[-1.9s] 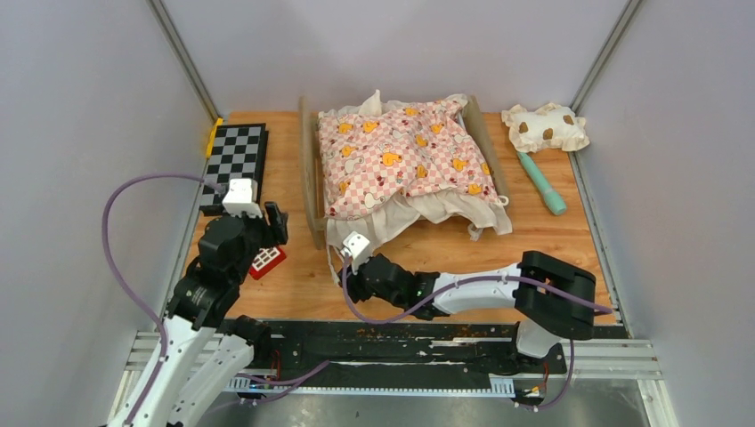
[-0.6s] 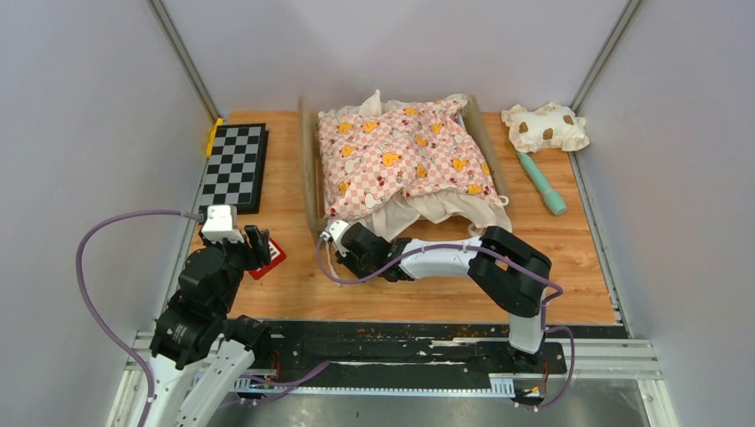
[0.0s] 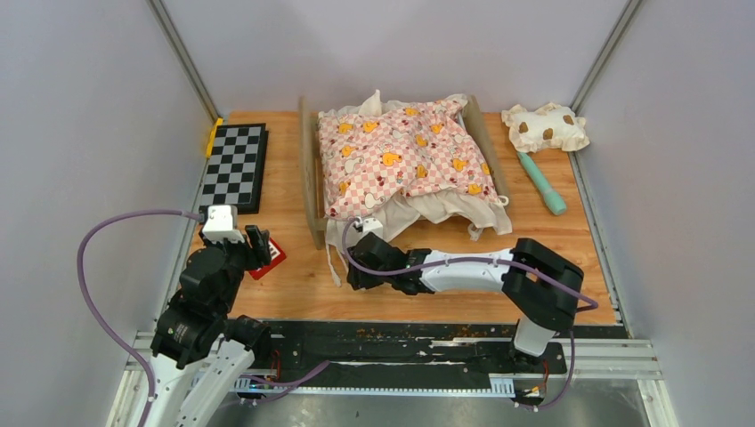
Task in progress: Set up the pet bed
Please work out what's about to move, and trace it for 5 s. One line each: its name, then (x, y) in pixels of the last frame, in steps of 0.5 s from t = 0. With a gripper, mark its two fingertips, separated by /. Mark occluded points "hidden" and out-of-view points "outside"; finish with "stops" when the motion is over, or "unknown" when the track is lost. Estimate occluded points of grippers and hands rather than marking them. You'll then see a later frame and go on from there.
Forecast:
robot's right gripper: (349, 278)/(361, 274) (349, 272)/(358, 254) (371, 278)/(352, 262) (369, 265)/(347, 260) (360, 268)/(338, 265) (358, 276)/(342, 274) (357, 281)/(354, 280) (354, 276)/(352, 275) (327, 269)/(326, 268) (315, 266)/(315, 265) (332, 264)/(332, 263)

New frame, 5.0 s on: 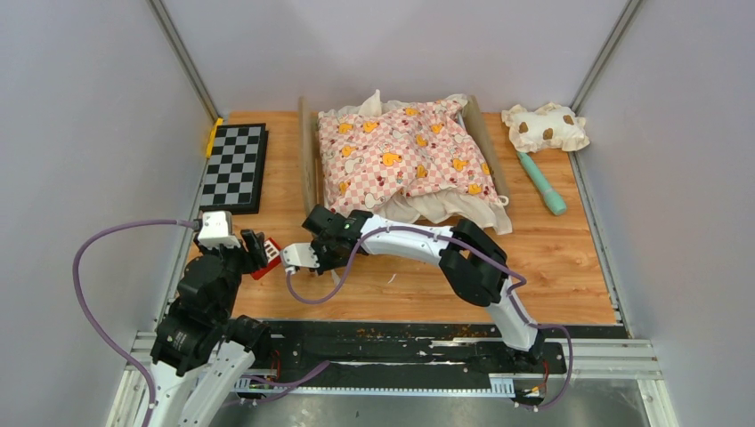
robot's left gripper: (236, 234)/(262, 232) (236, 235)/(262, 232) (236, 235)/(261, 232) (236, 235)/(261, 232) (233, 233)/(268, 230) (276, 246)/(297, 242) (302, 256)/(318, 252) (307, 258)/(322, 254) (309, 259)/(323, 256) (311, 261)/(326, 258) (313, 264)/(328, 261)
robot's right gripper: (333, 264)/(332, 263) (333, 264)/(332, 259) (330, 265)/(328, 257) (347, 268)/(341, 256) (345, 277)/(345, 262) (356, 267)/(365, 251) (351, 272)/(360, 257) (333, 286)/(344, 272) (332, 281)/(344, 269) (331, 284)/(339, 276) (336, 280)/(337, 279)

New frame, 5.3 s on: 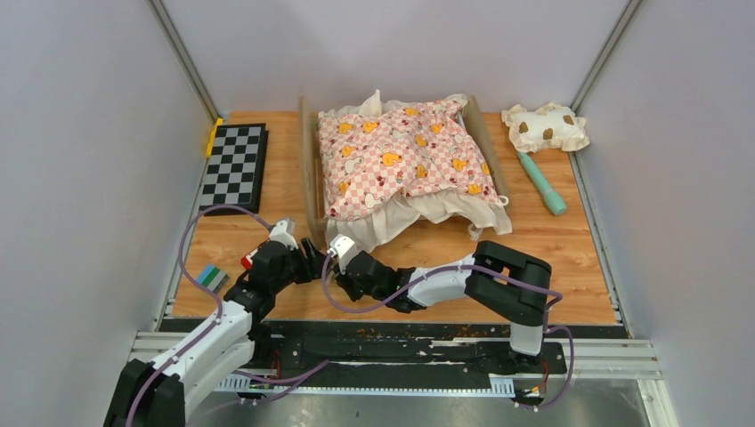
robot's left gripper: (317, 263)/(332, 260) (325, 265)/(340, 263) (327, 268)/(340, 266) (332, 267)/(338, 267) (335, 265)/(335, 265) (333, 266)/(333, 266) (329, 267)/(329, 267) (323, 258)/(323, 258) (316, 261)/(316, 261) (317, 259)/(317, 259) (312, 256)/(312, 256)
robot's right gripper: (339, 281)/(340, 281) (338, 279)/(338, 278) (339, 281)/(340, 280) (340, 280)/(340, 279) (342, 280)/(343, 280) (345, 282)/(355, 272) (357, 269)/(363, 262) (351, 275)/(355, 261) (339, 280)/(339, 267) (336, 283)/(336, 264) (337, 278)/(339, 259)

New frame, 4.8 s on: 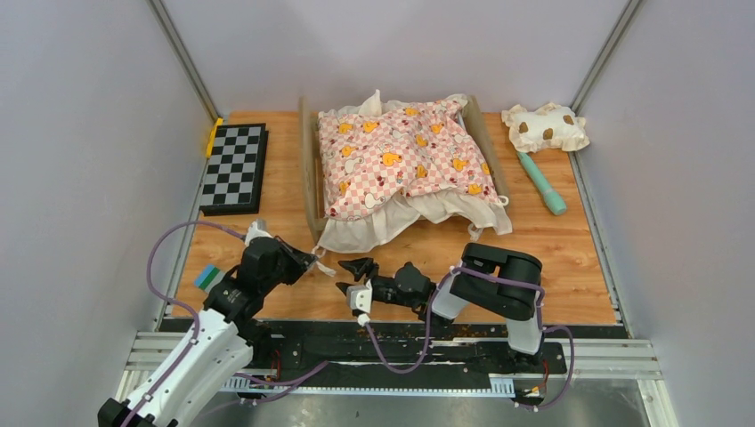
robot's right gripper: (336, 281)/(338, 262) (336, 272)/(338, 263) (332, 274)/(334, 263) (319, 260)/(323, 247) (310, 261)/(313, 251) (309, 254)/(313, 245) (318, 256)/(320, 252) (326, 259)/(327, 257) (330, 258)/(330, 257) (334, 262)/(334, 260) (339, 261)/(339, 259)

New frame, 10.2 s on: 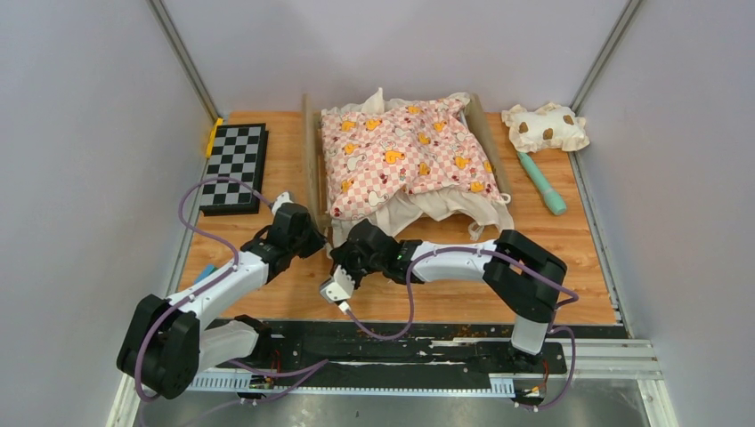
robot's left gripper: (326, 239)/(326, 239) (331, 243)/(331, 243) (336, 247)/(336, 247) (342, 254)/(342, 254) (344, 255)/(344, 255) (344, 259)/(344, 259) stops
robot's right gripper: (332, 255)/(331, 254) (331, 246)/(330, 245) (337, 248)/(335, 247) (338, 251)/(337, 248) (340, 255)/(338, 251) (346, 257)/(344, 250) (351, 264)/(349, 252) (354, 279)/(358, 261) (347, 289)/(356, 270) (341, 283)/(351, 264) (346, 272)/(349, 267)

